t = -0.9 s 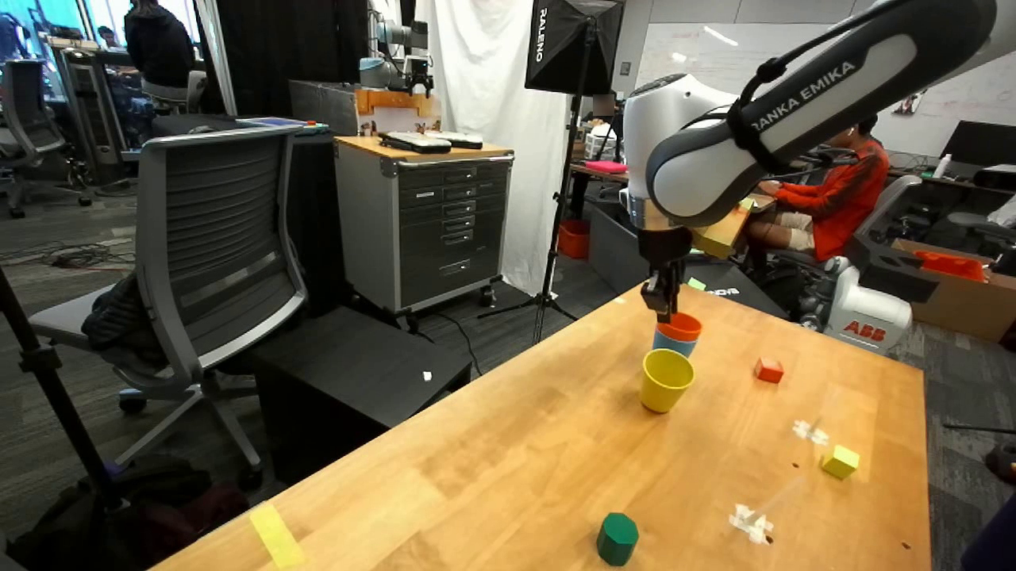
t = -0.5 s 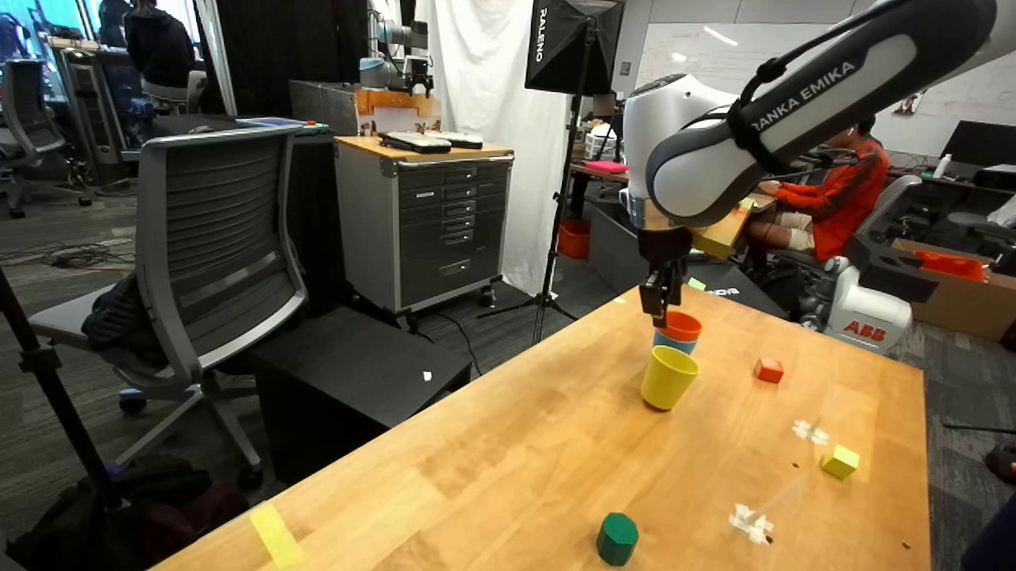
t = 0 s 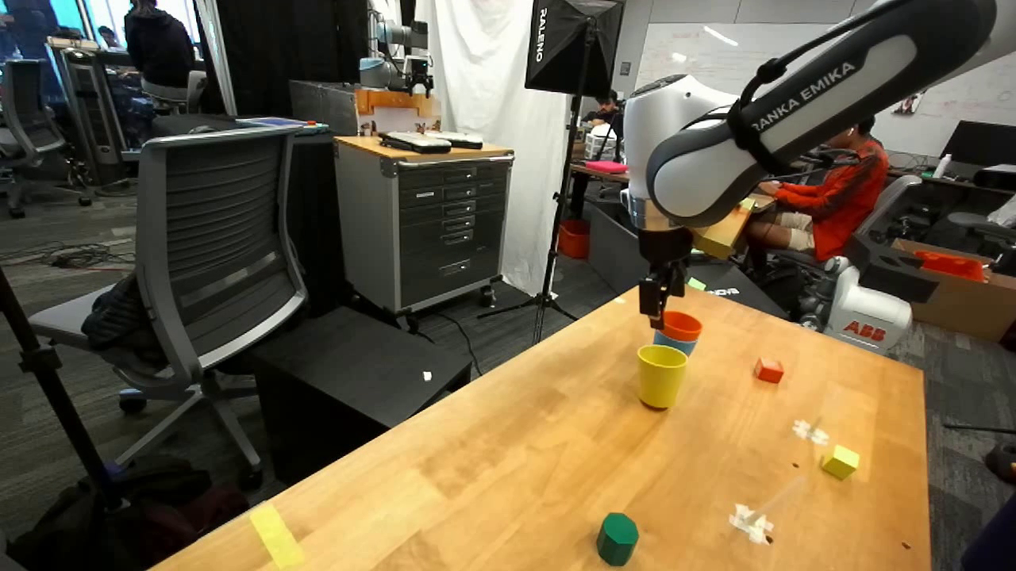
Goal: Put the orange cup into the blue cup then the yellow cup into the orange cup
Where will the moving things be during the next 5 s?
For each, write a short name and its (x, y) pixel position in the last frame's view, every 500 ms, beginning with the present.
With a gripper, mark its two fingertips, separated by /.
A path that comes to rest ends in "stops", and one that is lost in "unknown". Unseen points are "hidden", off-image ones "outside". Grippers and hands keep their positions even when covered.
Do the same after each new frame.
yellow cup: (662, 376) (667, 379) (667, 379) (667, 379) (668, 380) (674, 381) (673, 374) (670, 365) (669, 351) (674, 306) (680, 261)
gripper: (678, 296)/(660, 327) (678, 320)/(662, 353) (670, 347)/(658, 386) (679, 356)/(667, 395) (687, 373)/(677, 411) (685, 389)/(681, 406) (686, 392)/(685, 395) (683, 390)/(682, 392) (664, 364)/(663, 367) (643, 316)/(642, 318) (669, 258)/(668, 260)

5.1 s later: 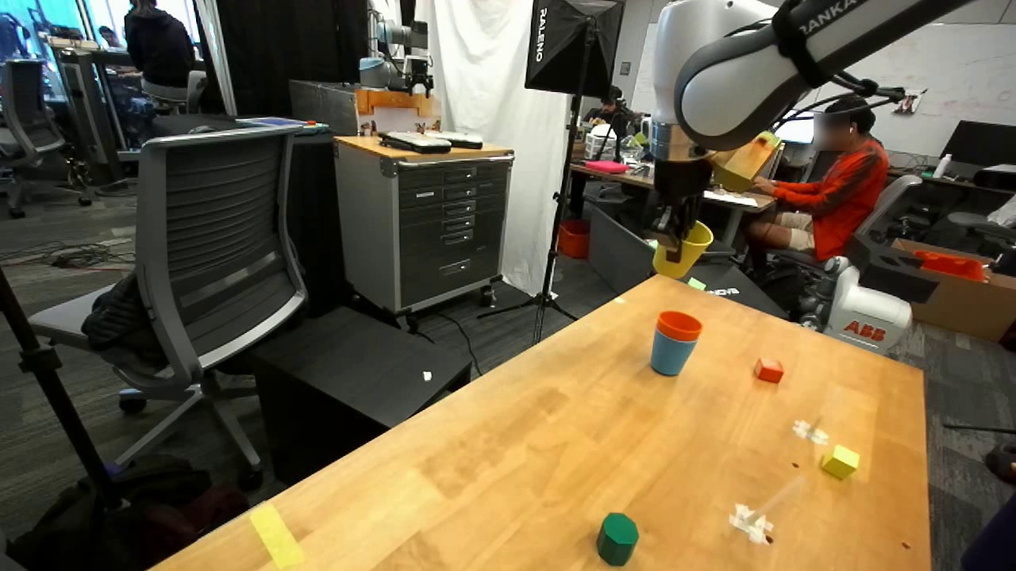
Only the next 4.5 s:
yellow cup: (681, 249) (690, 269) (699, 287) (703, 294) (702, 295) (697, 298) (690, 312) (682, 327) stops
gripper: (676, 257)/(675, 259) (684, 275)/(682, 277) (694, 296)/(693, 298) (699, 304)/(698, 306) (697, 301)/(695, 303) (694, 308)/(693, 310) (694, 319)/(693, 321) (698, 315)/(688, 327) (697, 293)/(675, 320) (694, 250)/(673, 278)

